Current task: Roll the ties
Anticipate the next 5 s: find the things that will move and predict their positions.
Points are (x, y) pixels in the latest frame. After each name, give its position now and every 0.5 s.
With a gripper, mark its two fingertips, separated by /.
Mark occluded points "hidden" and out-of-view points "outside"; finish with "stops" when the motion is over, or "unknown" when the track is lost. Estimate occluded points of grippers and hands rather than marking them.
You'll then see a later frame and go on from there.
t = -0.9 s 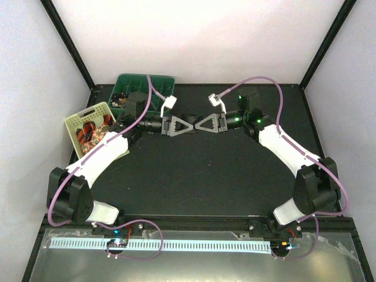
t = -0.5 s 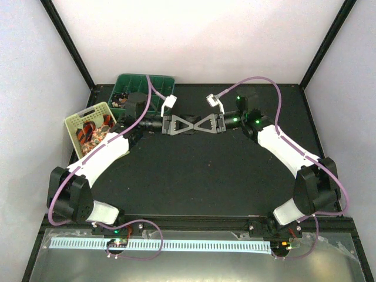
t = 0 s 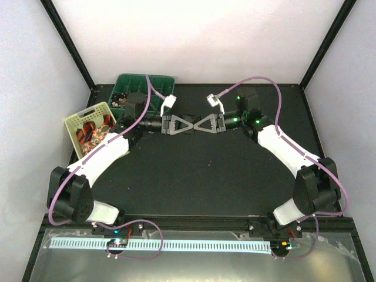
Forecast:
rolled black tie: (189, 124) (179, 119) (159, 90) (151, 98) (151, 105) (150, 109) (150, 118) stops
green divided tray: (142, 97) (142, 97) (142, 97) (142, 97) (142, 97) (144, 100) (148, 107) stops
rolled brown patterned tie: hidden (140, 104) (140, 104) (140, 104) (140, 104) (140, 107) (140, 113) stops
left gripper: (193, 126)/(190, 125) (182, 122)/(184, 117) (164, 93)/(167, 88) (148, 102)/(149, 96) (148, 109)/(150, 102) (148, 113)/(150, 107) (147, 121)/(151, 114) (147, 122)/(152, 116) (146, 121)/(152, 115) (143, 118)/(151, 110) (138, 116)/(146, 108)
right gripper: (193, 127)/(196, 126) (194, 129)/(195, 132) (209, 130)/(210, 132) (213, 135)/(214, 137) (215, 136)/(216, 138) (215, 136)/(216, 139) (216, 137)/(217, 139) (216, 137)/(217, 139) (215, 137)/(217, 139) (215, 134)/(216, 137) (217, 127)/(220, 133)

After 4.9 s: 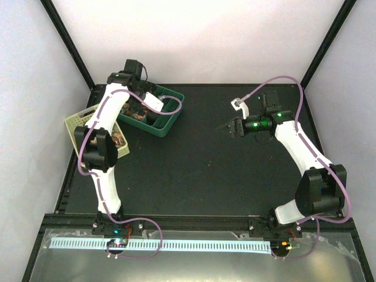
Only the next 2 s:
rolled black tie: (150, 119) (150, 119) hidden (158, 99) (158, 99)
green divided tray: (148, 107) (148, 107) (146, 97) (146, 95) (146, 94)
rolled orange floral tie: (129, 110) hidden hidden (135, 102) (135, 102)
rolled brown patterned tie: (140, 113) (140, 113) hidden (146, 99) (146, 99)
left gripper: (139, 113)/(147, 104) (136, 141)/(141, 136) (159, 119)/(160, 114) (150, 97)/(159, 88) (133, 116)/(143, 111)
right gripper: (216, 128)/(219, 134) (227, 122)/(229, 128) (228, 122)/(231, 127) (243, 100)/(248, 108) (253, 117)/(256, 123)

